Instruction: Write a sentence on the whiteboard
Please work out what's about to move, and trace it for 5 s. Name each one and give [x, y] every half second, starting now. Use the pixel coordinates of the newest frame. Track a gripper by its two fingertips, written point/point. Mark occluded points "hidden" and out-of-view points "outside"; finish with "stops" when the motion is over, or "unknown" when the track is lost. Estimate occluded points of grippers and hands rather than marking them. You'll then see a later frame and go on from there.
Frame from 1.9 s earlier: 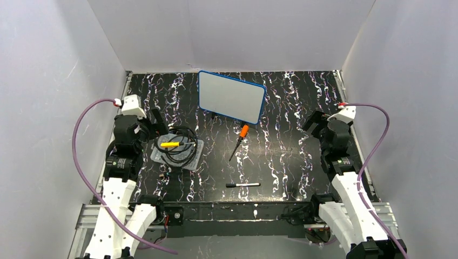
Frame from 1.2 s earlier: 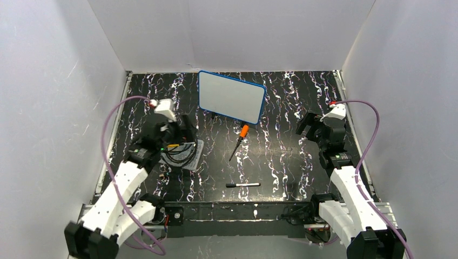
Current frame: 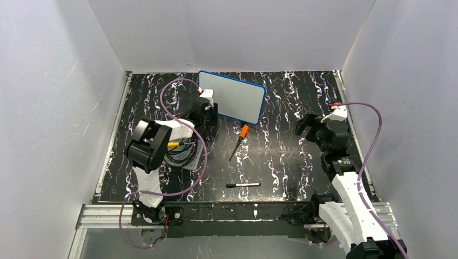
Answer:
blue-framed whiteboard: [232, 97] [232, 97] [231, 99] [229, 104] [228, 112] [233, 116] stops
orange-handled screwdriver: [239, 142] [239, 142] [240, 142] [242, 143] [247, 146] stops
robot's left gripper: [211, 117]/[217, 117] [213, 116]/[216, 116] [214, 116]/[215, 116] [214, 126]/[215, 126] [214, 138]/[216, 137] [221, 144]/[223, 143] [220, 150]/[232, 150] [225, 164]/[238, 171] [229, 183]/[235, 192] [233, 183]/[235, 187] [232, 191]/[232, 191]
robot's right gripper: [297, 121]/[316, 127] [297, 121]/[316, 127] [297, 121]/[316, 126] [296, 122]/[316, 128] [297, 123]/[316, 128] [297, 122]/[317, 127] [297, 123]/[316, 128] [292, 128]/[310, 132] [284, 134]/[300, 136] [282, 134]/[299, 137] [273, 143]/[286, 144]

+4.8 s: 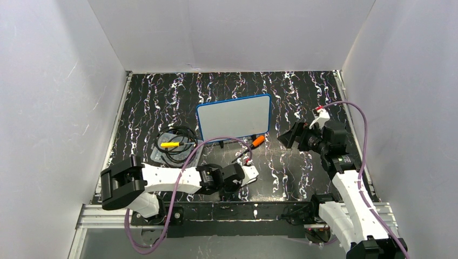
white marker: [243, 184] [240, 181] [238, 177] [237, 176] [238, 177] [239, 177] [240, 174] [248, 167] [260, 155] [265, 145] [267, 143]
black marker cap: hidden hidden [226, 181] [226, 181] [227, 182] [227, 183] [226, 182] [220, 181] [213, 183] hidden hidden
robot's left gripper: [234, 190]/[234, 190] [234, 181]/[235, 182] [234, 179]/[234, 179] [234, 180]/[234, 180] [234, 182]/[234, 182] [233, 181]/[235, 185] [232, 185]/[233, 186] [228, 182]/[228, 183] [220, 176]/[221, 177] [207, 175]/[212, 176] [207, 157]/[224, 163]
robot's right gripper: [279, 137]/[294, 138] [263, 153]/[272, 155] [245, 165]/[249, 165] [240, 173]/[242, 173] [238, 177]/[240, 176] [238, 177]/[238, 177] [237, 174]/[237, 174] [250, 161]/[250, 160] [257, 151]/[258, 151] [264, 141]/[266, 141] [265, 141]/[267, 140]

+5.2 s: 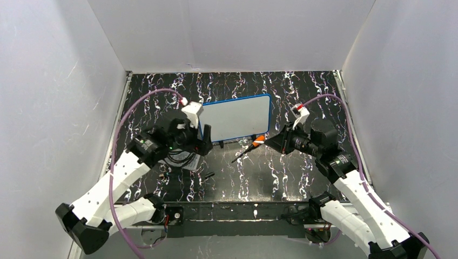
white marker: [267, 143] [261, 136] [246, 139] [245, 139] [245, 138] [246, 139] [248, 140] [248, 140] [248, 140] [247, 141] [244, 139]
robot's left gripper: [196, 141]/[213, 146] [183, 117]/[196, 119] [192, 109]/[200, 113] [196, 110]/[202, 112] [203, 111]/[204, 111] [205, 117]/[206, 118] [208, 125]/[209, 126] [210, 129]/[210, 129] [206, 132]/[212, 135] [203, 124]/[211, 129] [204, 125]/[211, 130]
robot's right gripper: [265, 141]/[267, 141] [260, 135]/[261, 134] [244, 137]/[245, 137] [243, 138]/[244, 137] [243, 138]/[244, 137] [245, 138]/[246, 137] [247, 139]/[248, 138] [247, 139]/[249, 138] [247, 139]/[248, 138] [246, 139]/[247, 138] [242, 138]/[243, 137]

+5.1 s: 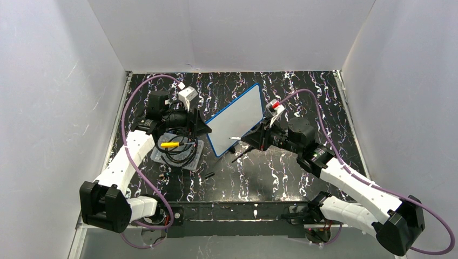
white marker: [243, 139] [243, 138] [242, 138] [236, 136] [227, 132] [222, 129] stops
robot's right gripper: [242, 138]/[243, 137] [241, 137]/[242, 136] [243, 137]/[244, 136] [234, 135]/[235, 134] [224, 130]/[225, 129] [220, 127]/[221, 126] [219, 127]/[220, 126] [219, 130]/[221, 129] [219, 136]/[220, 134] [220, 129]/[221, 127] [219, 130]/[221, 129]

